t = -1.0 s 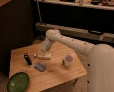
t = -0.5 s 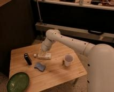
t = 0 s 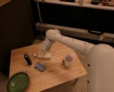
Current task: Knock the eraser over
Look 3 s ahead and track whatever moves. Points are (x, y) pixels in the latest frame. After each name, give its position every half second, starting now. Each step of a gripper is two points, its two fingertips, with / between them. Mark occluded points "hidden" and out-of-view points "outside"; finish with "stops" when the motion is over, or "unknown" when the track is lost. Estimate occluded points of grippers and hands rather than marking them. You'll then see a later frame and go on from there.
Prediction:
robot gripper: (40, 55)/(43, 56) (40, 55)/(43, 56) (40, 55)/(43, 55) (38, 51)/(40, 52) (34, 47)/(36, 48) (32, 50)/(34, 51) (32, 56)/(34, 56)

